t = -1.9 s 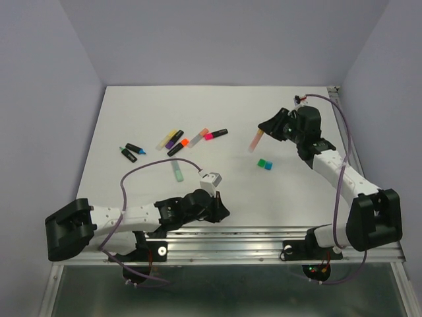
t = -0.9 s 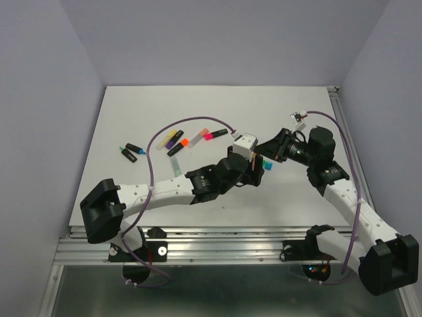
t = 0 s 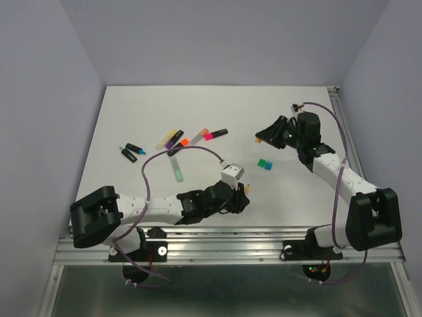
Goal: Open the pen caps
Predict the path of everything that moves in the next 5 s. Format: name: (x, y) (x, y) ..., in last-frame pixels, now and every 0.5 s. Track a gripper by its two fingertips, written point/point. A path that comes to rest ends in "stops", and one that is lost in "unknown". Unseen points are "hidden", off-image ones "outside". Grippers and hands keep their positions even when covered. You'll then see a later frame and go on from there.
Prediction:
pastel orange highlighter body: (245, 194) hidden hidden hidden hidden (138, 169) hidden hidden (138, 169) stops
pastel orange cap: (258, 139) (270, 150) (280, 159) (279, 165) stops
pastel green highlighter body: (176, 168) (176, 168) (176, 168) (176, 168) (176, 168) (176, 168) (176, 168) (176, 168) (176, 168) (177, 168) (185, 171)
pastel green cap: (179, 178) (179, 178) (179, 178) (179, 178) (179, 178) (179, 178) (179, 178) (179, 178) (179, 178) (180, 178) (188, 180)
robot's left gripper: (243, 196)/(249, 198) (220, 178)/(226, 178) (159, 162)/(165, 158) (145, 167)/(150, 164) (136, 167)/(141, 164) (133, 169)/(143, 162) (141, 161)/(159, 149) (160, 168)/(179, 159) (166, 166)/(180, 161) (170, 163)/(179, 161) (173, 166)/(178, 165)
robot's right gripper: (255, 135)/(257, 137) (263, 134)/(265, 136) (280, 155)/(284, 157) (279, 162)/(283, 163) (274, 161)/(287, 166) (273, 155)/(291, 163) (276, 156)/(296, 164) (278, 159)/(298, 167) (281, 160)/(301, 169) (282, 160)/(302, 169) (275, 161)/(295, 168)

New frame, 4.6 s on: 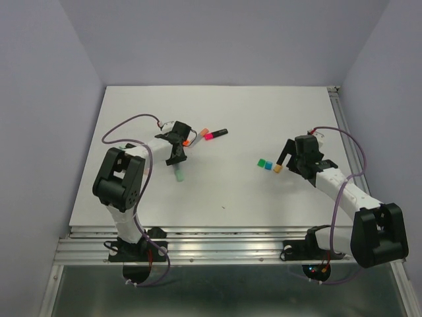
pastel green highlighter body: (177, 168) (187, 172) (196, 175) (197, 174) (200, 174) (187, 162) (170, 153) (152, 160) (136, 171) (131, 176) (132, 178)
pastel green cap: (180, 178) (190, 181) (200, 185) hidden (204, 184) (207, 199) (209, 211) hidden hidden hidden hidden
robot's left gripper: (172, 163)/(178, 161) (173, 172)/(178, 170) (189, 164)/(193, 161) (195, 172)/(199, 168) (194, 168)/(198, 164) (192, 163)/(196, 160) (165, 144)/(169, 140) (145, 157)/(150, 153) (127, 171)/(131, 166) (123, 178)/(127, 173) (122, 173)/(132, 160)
robot's right gripper: (282, 160)/(302, 169) (267, 161)/(286, 167) (211, 196)/(224, 185) (195, 190)/(206, 182) (197, 191)/(202, 188) (197, 189)/(201, 188) (205, 220)/(207, 218) (241, 185)/(246, 185) (265, 175)/(269, 176) (271, 171)/(275, 172) (280, 170)/(284, 171)

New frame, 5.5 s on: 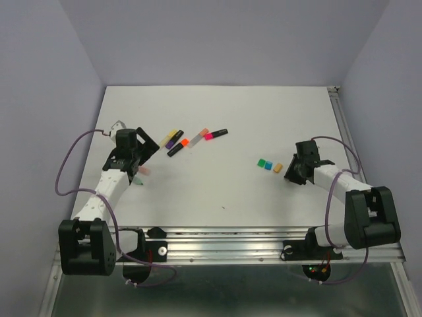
black highlighter body with pink tip: (218, 133) (218, 133) (218, 133) (218, 133) (218, 133) (218, 133) (218, 133) (218, 131) (208, 114) (203, 136) (208, 156)
pink cap: (208, 137) (208, 137) (208, 137) (208, 137) (208, 137) (208, 137) (209, 137) (211, 137) (207, 123) (207, 145) hidden
robot's left gripper: (140, 158)/(155, 145) (151, 161)/(167, 151) (160, 159)/(177, 151) (198, 116)/(214, 119) (220, 112)/(234, 121) (215, 126)/(227, 136) (214, 129)/(223, 136) (218, 131)/(222, 135) (209, 104)/(215, 104) (197, 141)/(202, 137) (208, 157)/(213, 153)
robot's right gripper: (286, 177)/(290, 179) (284, 177)/(288, 179) (277, 175)/(293, 182) (271, 169)/(289, 175) (269, 169)/(287, 174) (269, 169)/(287, 174) (270, 169)/(287, 174) (271, 167)/(289, 173) (268, 168)/(285, 173) (239, 179)/(254, 175) (215, 179)/(229, 176)

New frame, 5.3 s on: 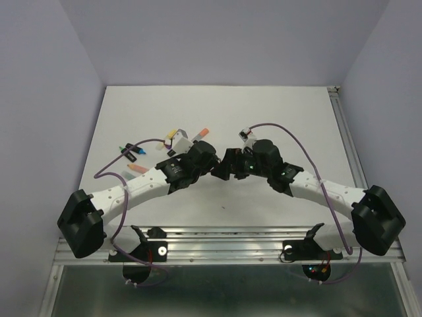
black highlighter body with pink tip: (211, 159) (211, 159) (211, 159) (212, 158) (204, 186) (207, 189) (209, 180) (205, 173) (202, 165) (201, 162) (195, 151)
pink cap: hidden hidden (216, 168) (217, 166) (213, 195) (216, 199) (217, 190) (212, 183) (208, 176) (208, 174) (206, 183)
robot's left gripper: (210, 161)/(215, 156) (210, 161)/(214, 156) (208, 160)/(213, 156) (209, 156)/(215, 152) (185, 135)/(185, 135) (182, 126)/(184, 123) (189, 152)/(204, 146) (207, 158)/(215, 158) (210, 161)/(214, 161) (209, 160)/(210, 160) (209, 153)/(211, 153)
robot's right gripper: (210, 173)/(224, 171) (210, 173)/(216, 172) (210, 173)/(213, 173) (211, 172)/(213, 172) (206, 205)/(207, 205) (211, 207)/(213, 206) (212, 197)/(214, 197) (204, 189)/(205, 188) (202, 180)/(204, 179) stops

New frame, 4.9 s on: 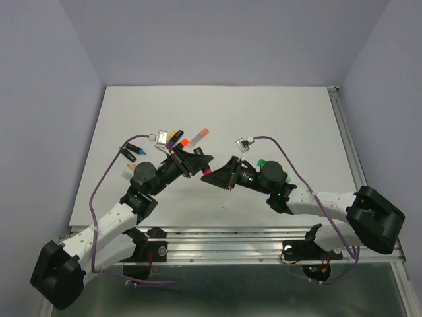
black highlighter body with pink tip: (201, 159) (176, 139) (169, 152) (160, 165) (156, 167) (154, 164) (150, 159) (147, 160) stops
pink cap: (207, 172) (215, 201) (236, 179) hidden hidden hidden (268, 181) stops
robot's left gripper: (208, 154)/(210, 154) (179, 125)/(181, 124) (172, 143)/(175, 142) (158, 166)/(161, 164) (156, 168)/(158, 166) (153, 163)/(155, 161) (143, 159)/(145, 157) (138, 162)/(142, 158) (136, 158)/(146, 148) (181, 127)/(200, 127) (192, 128)/(209, 133)
robot's right gripper: (201, 181)/(201, 181) (205, 217)/(206, 216) (230, 183)/(232, 183) (261, 183)/(265, 183) (267, 181)/(272, 181) (259, 176)/(277, 177) (255, 167)/(277, 168) (255, 168)/(277, 169) (255, 168)/(277, 168) (252, 169)/(273, 168) (250, 170)/(271, 168)

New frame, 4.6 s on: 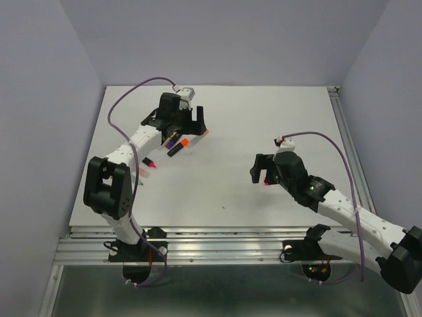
grey highlighter with salmon cap: (198, 137) (198, 137) (199, 137) (199, 138) (206, 144) (229, 165) (237, 172) stops
robot's left gripper: (186, 127)/(205, 129) (192, 131)/(208, 136) (191, 136)/(206, 141) (195, 140)/(201, 142) (201, 147)/(205, 149) (229, 165)/(233, 168) (236, 170)/(240, 173) (238, 172)/(242, 175) (238, 172)/(244, 176) (240, 173)/(250, 182) (244, 181)/(250, 191)
robot's right gripper: (251, 170)/(272, 168) (250, 170)/(271, 168) (250, 171)/(271, 169) (250, 171)/(271, 169) (248, 171)/(269, 169) (240, 158)/(258, 161) (239, 155)/(252, 158) (241, 155)/(248, 157) (243, 156)/(246, 157) (238, 159)/(241, 160) (235, 161)/(236, 160)

